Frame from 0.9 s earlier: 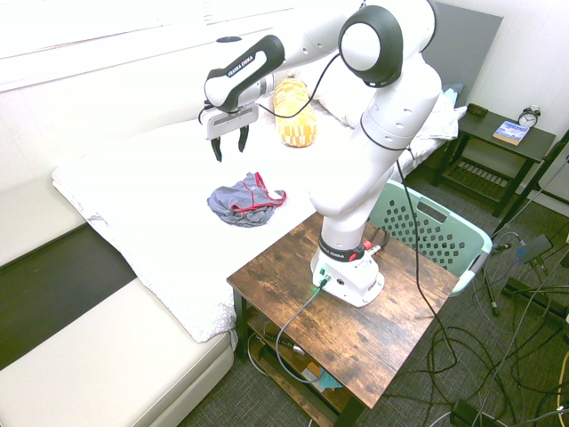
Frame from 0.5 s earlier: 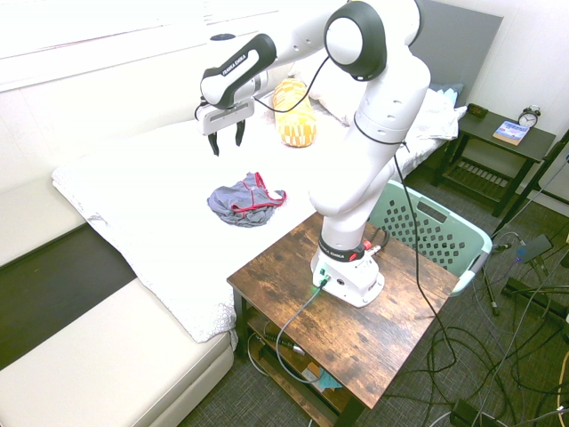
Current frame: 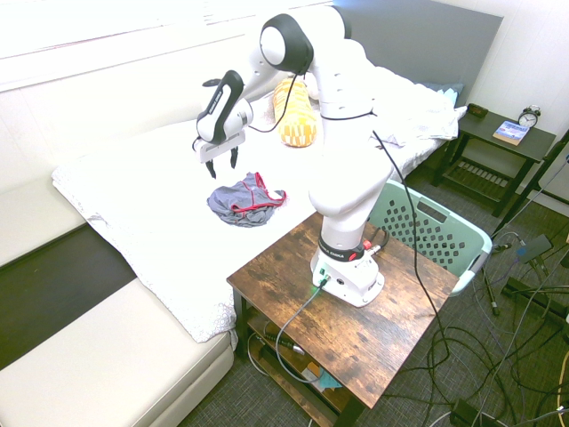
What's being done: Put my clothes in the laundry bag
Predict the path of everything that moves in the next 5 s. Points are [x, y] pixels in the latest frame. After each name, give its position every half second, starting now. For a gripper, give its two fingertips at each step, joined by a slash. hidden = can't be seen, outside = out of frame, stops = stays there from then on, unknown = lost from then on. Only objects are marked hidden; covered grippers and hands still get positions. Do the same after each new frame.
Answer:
gray garment with red trim: [245, 202] [245, 202] [245, 202] [245, 202] [248, 203] [251, 204] [270, 178] [321, 141] [402, 146] [450, 215] [425, 226]
robot gripper: [214, 178]/[233, 168] [218, 205]/[235, 195] [222, 213]/[237, 203] [227, 220]/[240, 210] [242, 213]/[246, 210] [248, 203]/[251, 200] [279, 152]/[283, 149] [334, 93]/[338, 91] [423, 92]/[425, 88] [468, 161]/[470, 158] [445, 191]/[446, 186]

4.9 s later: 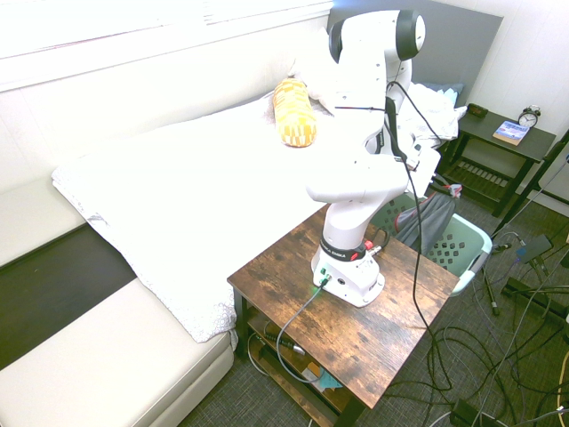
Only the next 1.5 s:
robot gripper: [452, 193]/[453, 189] [402, 178]/[406, 165] [323, 161]/[333, 146] [241, 147]/[260, 136]

